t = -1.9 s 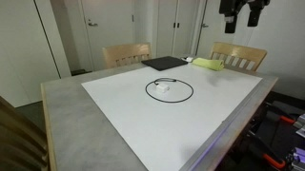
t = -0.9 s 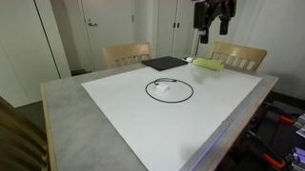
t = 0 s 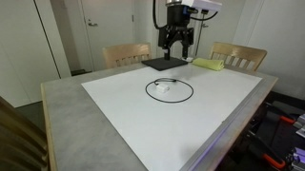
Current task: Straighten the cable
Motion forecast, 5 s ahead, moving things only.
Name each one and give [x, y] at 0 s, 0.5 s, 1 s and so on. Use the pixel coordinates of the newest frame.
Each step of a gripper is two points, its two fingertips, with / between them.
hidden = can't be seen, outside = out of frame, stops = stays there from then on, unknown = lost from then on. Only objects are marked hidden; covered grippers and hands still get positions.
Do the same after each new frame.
gripper: [184, 57]/[168, 59] [183, 68]/[169, 71] [186, 70]/[172, 74] [185, 69]/[175, 76] [178, 72]/[169, 79] [174, 74]/[165, 82] [171, 79]/[163, 87] [172, 81]/[163, 89] [170, 82]/[160, 88] [171, 84]/[159, 89] [170, 86]/[158, 92]

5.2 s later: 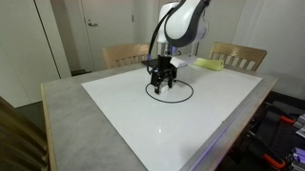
white power adapter: [163, 88] [163, 88] [163, 88] [164, 87] [165, 85] [166, 84] [166, 83] [169, 79] [172, 75] [173, 75] [179, 73]
black cable: [169, 90] [169, 90] [169, 90] [170, 90] [171, 89] [172, 89] [172, 89] [174, 88] [175, 88] [176, 88] [179, 87]
gripper: [169, 87]/[158, 93] [169, 87]/[159, 93] [168, 87]/[158, 92] [165, 88]/[158, 92] [167, 86]/[160, 89] [168, 85]/[161, 87] [169, 84]/[161, 86] [171, 80]/[163, 81] [177, 77]/[169, 77] [177, 77]/[169, 76] [183, 75]/[176, 73]

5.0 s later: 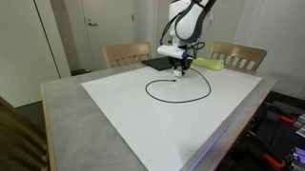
white power adapter: [179, 73] [187, 72] [193, 71] [197, 70] [202, 70] [205, 69] [208, 69] [212, 70] [217, 70] [222, 70] [229, 69]
black cable: [179, 87] [182, 88] [184, 88] [185, 88] [186, 89] [187, 89] [187, 90] [188, 90] [189, 91] [190, 91] [191, 90]
gripper: [183, 75]/[176, 73] [191, 75]/[186, 71] [194, 75]/[190, 71] [199, 73]/[198, 70] [203, 72]/[204, 68] [208, 71]/[211, 68] [209, 73]/[213, 70] [211, 73]/[215, 70] [215, 73]/[219, 71] [220, 73]/[224, 71] [227, 72]/[233, 70]

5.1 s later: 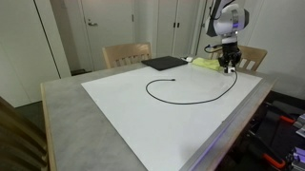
white power adapter: [230, 69] [233, 75] [232, 76] stops
gripper: [228, 73]/[234, 71] [230, 78]/[237, 76] [230, 78]/[237, 76] [225, 76]/[237, 73] [223, 69]/[235, 65] [215, 71]/[222, 65] [208, 76]/[209, 70] [196, 81]/[197, 74] [195, 81]/[194, 74] [186, 77]/[181, 71] [183, 80]/[175, 75]

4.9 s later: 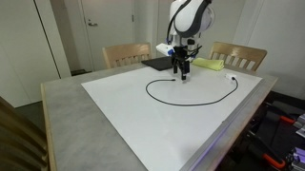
black cable: [192, 93] [192, 93] [192, 93] [192, 93] [192, 93] [191, 93] [188, 94] [187, 95] [187, 95] [184, 96] [182, 97]
gripper: [184, 79]/[176, 74] [181, 83]/[172, 77] [177, 84]/[169, 78] [178, 84]/[172, 78] [173, 81]/[170, 78] [167, 78]/[167, 78] [160, 79]/[159, 79] [158, 80]/[157, 79] [158, 80]/[157, 79] [153, 77]/[152, 77] [138, 78]/[136, 78]

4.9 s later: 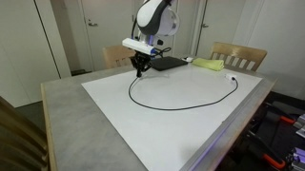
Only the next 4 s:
black cable: [182, 97] [181, 97] [178, 98] [171, 100] [168, 100] [163, 105] [164, 112] stops
gripper: [139, 77]/[138, 77] [139, 78]/[138, 77] [129, 78]/[127, 77] [108, 80]/[106, 79] [103, 82]/[101, 81] [89, 89]/[86, 89] [96, 98]/[94, 98] [96, 96]/[94, 96] [96, 97]/[91, 96]

